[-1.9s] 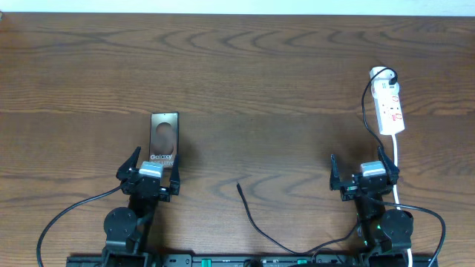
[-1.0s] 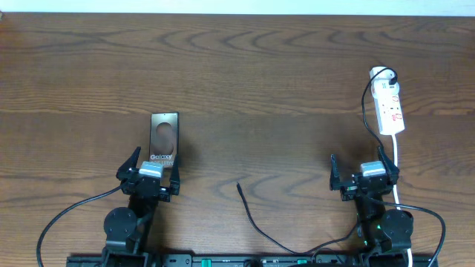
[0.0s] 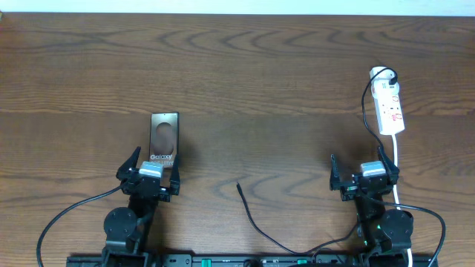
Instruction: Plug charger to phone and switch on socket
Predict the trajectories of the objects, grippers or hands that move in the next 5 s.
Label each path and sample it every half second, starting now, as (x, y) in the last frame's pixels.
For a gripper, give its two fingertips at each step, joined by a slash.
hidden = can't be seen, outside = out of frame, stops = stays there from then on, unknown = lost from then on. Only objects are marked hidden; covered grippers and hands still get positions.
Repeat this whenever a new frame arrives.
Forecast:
robot's left gripper: (142, 149)/(176, 157) (142, 149)/(176, 157) (142, 149)/(176, 157) (142, 149)/(176, 157) (144, 150)/(178, 157) (141, 124)/(176, 132) (140, 109)/(175, 114) (139, 124)/(172, 124) (139, 125)/(172, 125) (145, 136)/(176, 136) (150, 141)/(174, 140)

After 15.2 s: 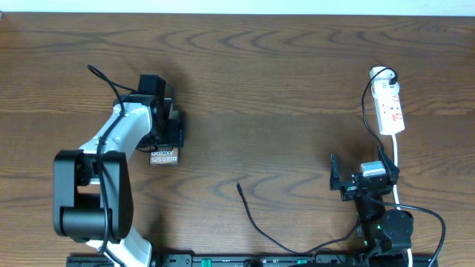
robot's left gripper: (152, 142)/(178, 142) (151, 139)/(177, 139) (151, 149)/(177, 149) (152, 148)/(177, 148) (152, 149)/(178, 150) (152, 149)/(178, 149) (150, 149)/(181, 149) stops

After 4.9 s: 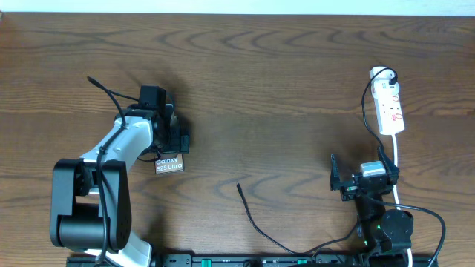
robot's left gripper: (152, 148)/(184, 147) (150, 148)/(182, 147) (150, 148)/(182, 147) (153, 148)/(178, 147) (153, 148)/(178, 147) (150, 148)/(181, 147) (150, 143)/(182, 142) (150, 141)/(183, 140) (152, 141)/(182, 142) (153, 138)/(181, 139) (155, 137)/(179, 138)

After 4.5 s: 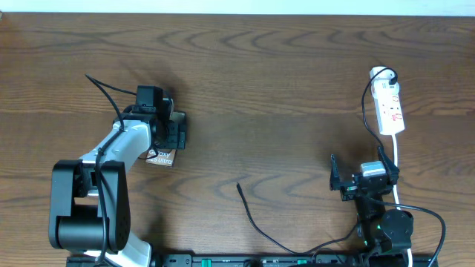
Galaxy S25 Ultra phone: (165, 138) (166, 138) (166, 137) (166, 137) (167, 136) (169, 136) (171, 136) (184, 112) (197, 88) (210, 64) (210, 64)
robot's left gripper: (153, 138)/(181, 139) (155, 137)/(179, 138) (156, 137)/(179, 138) (156, 136)/(180, 138) (156, 136)/(180, 138) (158, 135)/(182, 137) (163, 135)/(186, 136) (188, 126)/(207, 123) (207, 96)/(214, 82) (212, 72)/(207, 51) (213, 75)/(205, 48)

